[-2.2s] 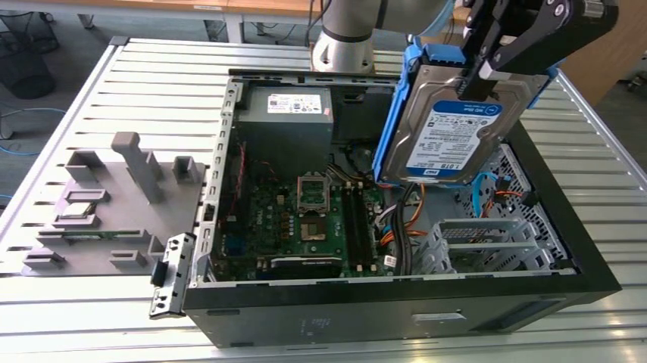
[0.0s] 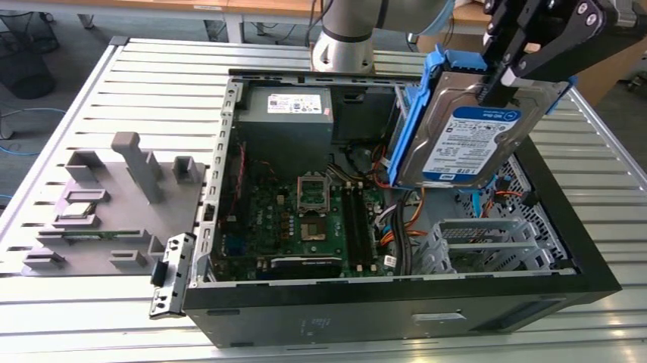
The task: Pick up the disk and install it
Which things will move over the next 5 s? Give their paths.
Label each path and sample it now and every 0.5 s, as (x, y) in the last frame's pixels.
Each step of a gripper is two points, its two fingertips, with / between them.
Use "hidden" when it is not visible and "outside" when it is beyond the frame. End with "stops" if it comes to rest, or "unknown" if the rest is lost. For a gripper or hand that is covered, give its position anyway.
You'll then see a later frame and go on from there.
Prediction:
hard disk in blue caddy: (472, 121) (477, 123) (482, 126) (485, 128) (488, 131) (491, 135) (494, 139) (498, 143) (503, 148) (506, 152) (512, 157)
gripper: (480, 80)/(489, 100) (486, 83)/(495, 104) (488, 87)/(497, 107) (490, 90)/(499, 111) (496, 94)/(505, 114) (500, 97)/(510, 118) (505, 102)/(515, 123) (509, 108)/(519, 130) (514, 112)/(525, 134) (520, 116)/(531, 139) (526, 120)/(538, 142)

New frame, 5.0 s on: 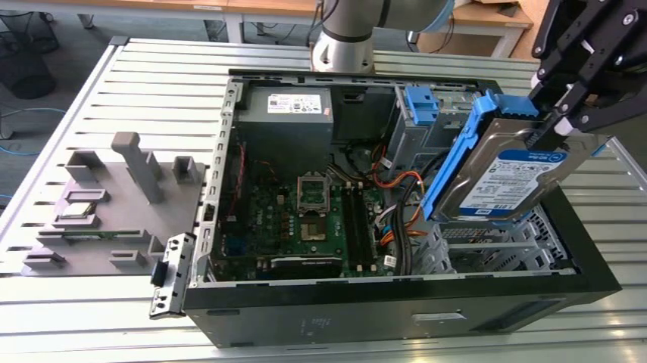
hard disk in blue caddy: (512, 157) (516, 160) (520, 162) (525, 165) (528, 168) (531, 171) (532, 173) (533, 174) stops
gripper: (526, 120)/(538, 142) (533, 123)/(545, 145) (539, 125)/(551, 148) (544, 128)/(557, 151) (546, 131)/(559, 154) (550, 134)/(562, 157) (551, 137)/(564, 160) (552, 138)/(565, 161) (553, 140)/(565, 162) (550, 141)/(562, 164) (548, 142)/(560, 165)

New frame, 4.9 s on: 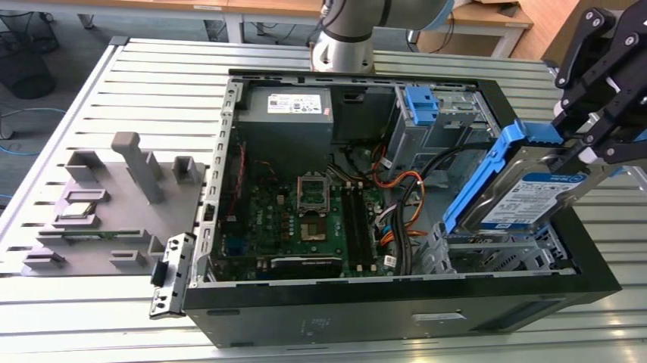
hard disk in blue caddy: (531, 178) (530, 180) (529, 180) (528, 181) (528, 182) (527, 183) (527, 185) (526, 186) (525, 188) (523, 190) (522, 193)
gripper: (549, 142)/(561, 165) (547, 144)/(559, 167) (545, 146)/(557, 168) (545, 146)/(557, 169) (544, 148)/(555, 171) (543, 149)/(555, 172) (542, 150)/(554, 173) (541, 153)/(552, 175) (539, 155)/(550, 177) (537, 158)/(548, 180) (534, 162)/(544, 184)

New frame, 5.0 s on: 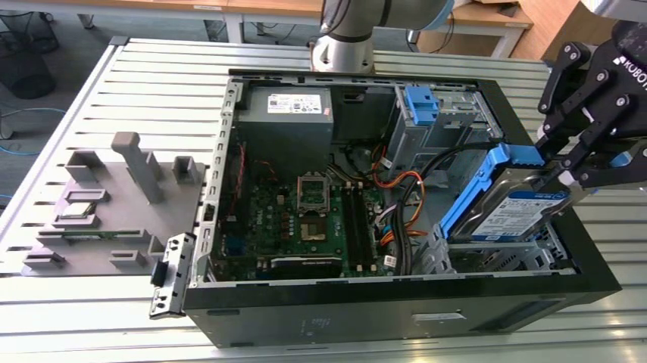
hard disk in blue caddy: (522, 193) (520, 195) (518, 198) (516, 202) (514, 205) (511, 207) (510, 209) (509, 210) (508, 211) (483, 237) (473, 247)
gripper: (534, 162)/(544, 184) (530, 166)/(541, 188) (527, 171)/(537, 193) (523, 176)/(533, 198) (520, 181)/(529, 203) (518, 183)/(527, 205) (516, 185)/(525, 207) (514, 187)/(523, 209) (514, 187)/(523, 209) (513, 181)/(526, 214) (513, 183)/(527, 215)

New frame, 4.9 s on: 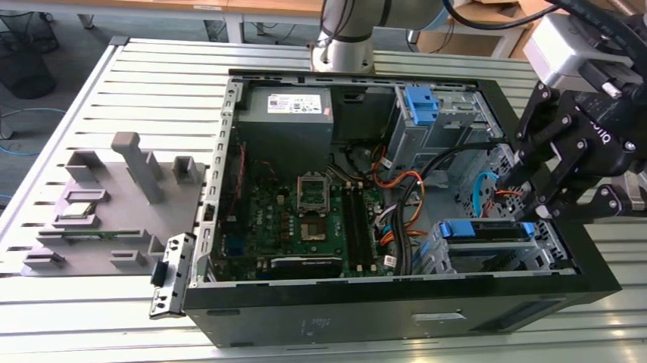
gripper: (513, 182)/(527, 215) (514, 185)/(528, 217) (512, 186)/(526, 218) (508, 183)/(522, 215) (504, 183)/(517, 214) stops

